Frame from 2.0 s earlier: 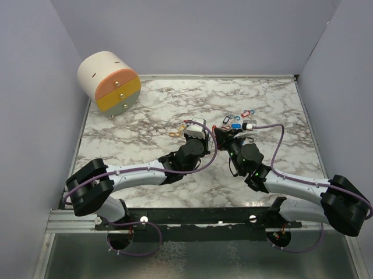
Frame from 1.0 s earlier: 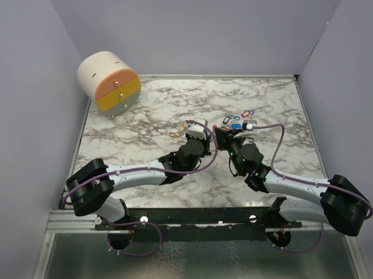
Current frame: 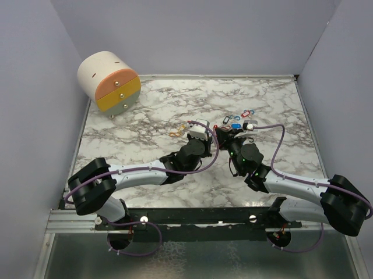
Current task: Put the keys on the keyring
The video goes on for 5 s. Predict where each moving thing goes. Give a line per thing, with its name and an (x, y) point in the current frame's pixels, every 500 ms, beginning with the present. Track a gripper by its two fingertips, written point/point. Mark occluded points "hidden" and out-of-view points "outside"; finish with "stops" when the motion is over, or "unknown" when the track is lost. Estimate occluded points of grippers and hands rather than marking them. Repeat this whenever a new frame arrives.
robot's left gripper: (210, 137)/(211, 137) (210, 137)/(211, 138) (211, 137)/(212, 137) (211, 137)/(212, 137) (211, 136)/(213, 137) (211, 136)/(213, 136) (211, 135)/(212, 136) (212, 133)/(213, 134) (212, 134)/(213, 134) (208, 132)/(216, 134) (205, 131)/(216, 133)

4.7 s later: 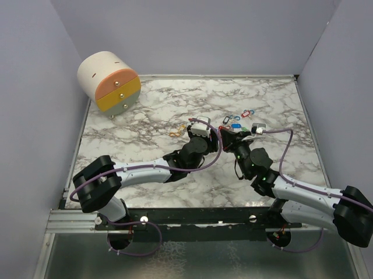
key with red tag: (220, 131) (220, 131) (220, 131) (221, 131) (222, 131) (221, 133) (213, 132) hidden (210, 125) stops
blue carabiner keyring: (216, 137) (214, 136) (214, 136) (217, 138) (220, 141) hidden hidden hidden (210, 129) stops
robot's left gripper: (205, 131)/(218, 134) (210, 131)/(212, 132) (211, 131)/(211, 131) (203, 130)/(214, 131) (196, 131)/(213, 132) (180, 130)/(202, 129) (172, 139)/(193, 139) (166, 142)/(187, 142) (164, 145)/(185, 145) (161, 156)/(181, 157) (165, 167)/(185, 170)
robot's right gripper: (221, 129)/(222, 129) (221, 129)/(222, 129) (221, 129)/(222, 129) (223, 130)/(224, 130) (225, 129)/(226, 129) (223, 131)/(224, 131) (213, 130)/(213, 130) (204, 122)/(218, 122) (204, 136)/(222, 134) (200, 182)/(217, 176) (198, 195)/(214, 186)

